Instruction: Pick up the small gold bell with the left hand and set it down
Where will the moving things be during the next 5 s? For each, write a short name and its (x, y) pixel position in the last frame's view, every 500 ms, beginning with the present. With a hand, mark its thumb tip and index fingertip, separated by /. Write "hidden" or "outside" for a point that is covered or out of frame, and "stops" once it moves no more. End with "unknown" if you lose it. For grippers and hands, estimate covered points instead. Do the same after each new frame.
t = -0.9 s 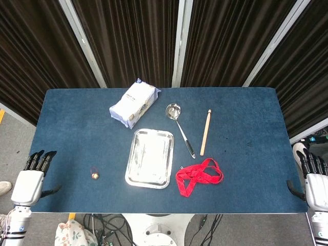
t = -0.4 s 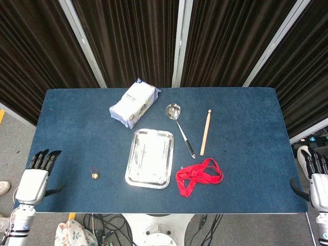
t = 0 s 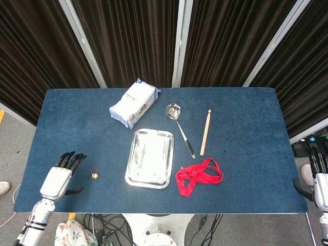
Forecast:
small gold bell: (95, 175) (95, 175) (95, 175) (95, 175) (95, 175) (95, 175) (93, 173) (84, 161) (79, 155) (85, 158) (93, 162)
left robot hand: (84, 188)/(86, 156) (92, 185)/(95, 162) (94, 179)/(96, 168) (94, 179)/(94, 171) (94, 177)/(94, 173) (95, 176)/(94, 173) (93, 174)/(92, 171) (83, 164)/(81, 161) (77, 158)/(76, 155) (84, 161)/(83, 158) (91, 164)/(89, 161)

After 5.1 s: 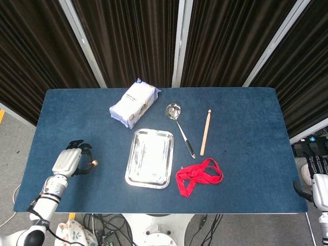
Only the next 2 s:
small gold bell: (94, 163) (93, 150) (97, 151) stops
left robot hand: (93, 165)/(91, 161) (92, 153)/(91, 150) (96, 153)/(95, 150) (93, 156)/(93, 132) (73, 163)/(69, 135)
right robot hand: (294, 181)/(304, 152) (293, 182)/(302, 152) (292, 182)/(300, 152) (292, 184)/(300, 154) (290, 189)/(299, 159)

